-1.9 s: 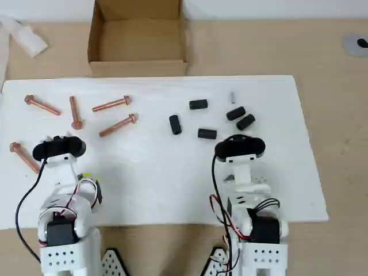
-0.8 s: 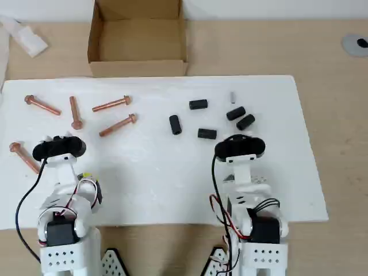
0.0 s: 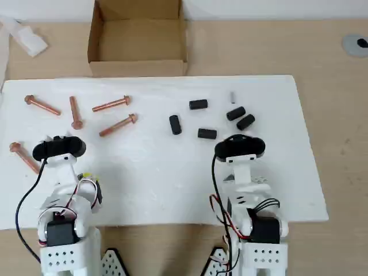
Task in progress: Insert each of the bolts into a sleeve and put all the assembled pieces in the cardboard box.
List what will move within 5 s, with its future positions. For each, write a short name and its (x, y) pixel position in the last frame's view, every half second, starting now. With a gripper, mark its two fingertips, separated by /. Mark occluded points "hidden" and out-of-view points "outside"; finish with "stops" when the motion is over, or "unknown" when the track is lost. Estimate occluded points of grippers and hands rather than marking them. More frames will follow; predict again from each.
left gripper: (70, 168)/(77, 168) (70, 168)/(77, 168) (57, 156)/(65, 156) (41, 131)/(49, 128) (28, 110)/(36, 104) (31, 111)/(43, 96) (34, 113)/(45, 97) (32, 111)/(41, 99) (35, 111)/(42, 102) (37, 110)/(44, 102) (40, 109)/(46, 104)
right gripper: (237, 168)/(244, 168) (237, 168)/(244, 168) (238, 166)/(246, 166) (242, 142)/(249, 139) (238, 122)/(248, 116) (222, 121)/(238, 110) (219, 121)/(236, 109) (219, 121)/(236, 109) (219, 121)/(236, 109) (219, 121)/(236, 109) (219, 125)/(236, 112)

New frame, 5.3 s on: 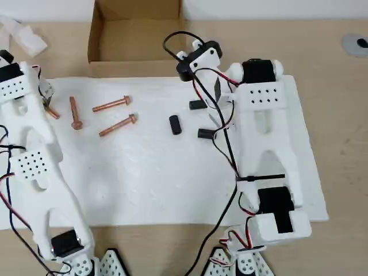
copper bolt: (44, 106) (36, 106) (38, 108) (45, 126) (38, 124) (37, 126) (37, 126) (37, 126) (37, 129) (57, 123) (90, 107)
black sleeve: (175, 125) (175, 125) (175, 125) (175, 125) (176, 125) (177, 125) (177, 125) (182, 124) hidden hidden (196, 138)
left gripper: (41, 109)/(47, 105) (34, 110)/(40, 107) (35, 109)/(42, 107) (42, 127)/(49, 124) (36, 128)/(44, 124) (35, 129)/(43, 126) (35, 129)/(43, 126) (35, 129)/(43, 126) (35, 132)/(44, 129) (54, 124)/(64, 121) (85, 106)/(97, 104)
right gripper: (219, 126)/(236, 114) (201, 132)/(217, 118) (183, 127)/(200, 116) (167, 126)/(185, 117) (168, 129)/(185, 121) (170, 129)/(183, 122) (171, 128)/(182, 122) (176, 126)/(187, 121) (200, 96)/(212, 90) (214, 117)/(228, 110) (190, 144)/(203, 136)

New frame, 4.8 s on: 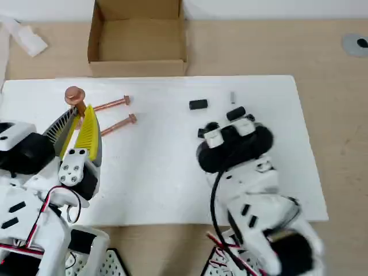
copper bolt: (82, 109) (102, 105) (122, 109) (141, 116) (148, 117) (151, 120) (152, 123) (155, 136) (162, 127) (158, 66) hidden
black sleeve: (214, 131) (170, 149) (161, 151) (162, 148) (162, 148) (162, 149) (162, 149) (162, 150) (162, 127) (157, 66) hidden
left gripper: (77, 108)/(89, 105) (96, 104)/(109, 102) (116, 108)/(128, 108) (136, 114)/(148, 115) (142, 114)/(154, 116) (144, 117)/(156, 118) (146, 122)/(160, 123) (145, 132)/(167, 135) (118, 131)/(138, 134) (67, 123)/(77, 124) (46, 131)/(53, 130)
right gripper: (208, 138)/(221, 131) (163, 154)/(176, 145) (154, 155)/(167, 145) (154, 153)/(167, 142) (155, 153)/(167, 142) (155, 154)/(167, 142) (155, 154)/(167, 142) (157, 154)/(169, 143) (155, 131)/(168, 120) (150, 70)/(164, 62) (151, 32)/(163, 27)

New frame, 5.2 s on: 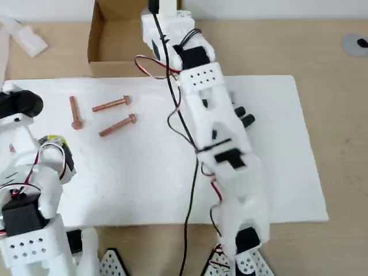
black sleeve: hidden (167, 28) (166, 40) hidden hidden hidden hidden hidden hidden hidden hidden
copper bolt: (25, 158) (25, 158) (25, 158) (25, 158) (25, 158) (25, 158) (25, 158) (25, 158) (28, 155) (10, 133) (20, 137)
left gripper: (45, 137)/(53, 136) (45, 138)/(54, 137) (45, 138)/(56, 135) (39, 140)/(60, 132) (19, 156)/(33, 145) (14, 159)/(26, 147) (14, 158)/(24, 146) (16, 158)/(25, 147) (21, 154)/(26, 148) (3, 129)/(9, 125) (14, 135)/(22, 130)
right gripper: (152, 23)/(164, 20) (161, 31)/(173, 29) (161, 42)/(173, 39) (163, 44)/(176, 41) (164, 53)/(181, 49) (164, 56)/(182, 52) (164, 57)/(182, 53) (164, 57)/(182, 53) (164, 57)/(182, 53) (177, 59)/(194, 56) (194, 95)/(204, 83)

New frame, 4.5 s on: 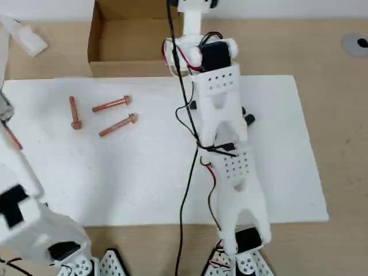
copper bolt: (10, 133) (20, 137) (30, 140) (30, 142) (30, 145) (29, 147) (27, 148) (26, 149) (28, 139) (36, 112) (92, 109)
black sleeve: (207, 134) (207, 134) (207, 134) (207, 134) (207, 134) (207, 134) hidden hidden hidden hidden (168, 125)
left gripper: (3, 129)/(9, 125) (14, 135)/(22, 130) (26, 140)/(35, 136) (25, 142)/(35, 137) (25, 143)/(34, 138) (23, 144)/(33, 139) (22, 144)/(32, 138) (20, 143)/(31, 137) (21, 132)/(32, 127) (28, 105)/(40, 101) (81, 101)/(97, 101)
right gripper: (177, 59)/(194, 56) (194, 95)/(204, 83) (212, 130)/(214, 109) (210, 134)/(212, 116) (208, 137)/(210, 122) (207, 134)/(210, 121) (207, 119)/(213, 108) (207, 104)/(215, 96) (201, 99)/(212, 92) (183, 117)/(196, 108) (162, 130)/(175, 122)

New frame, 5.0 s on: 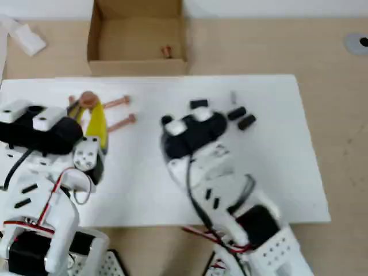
copper bolt: (92, 109) (99, 108) (114, 109) (135, 111) (140, 111) (141, 112) (138, 107) (140, 105) (141, 105) (141, 107) (146, 112)
black sleeve: (168, 125) (159, 129) (152, 133) stops
left gripper: (81, 101)/(97, 101) (87, 98)/(105, 98) (101, 96)/(120, 96) (122, 99)/(140, 100) (127, 99)/(143, 101) (127, 101)/(144, 103) (125, 96)/(141, 97) (126, 94)/(142, 95) (127, 94)/(143, 95) (127, 94)/(143, 95) (132, 100)/(148, 101)
right gripper: (162, 130)/(175, 122) (152, 136)/(166, 127) (145, 141)/(159, 132) stops

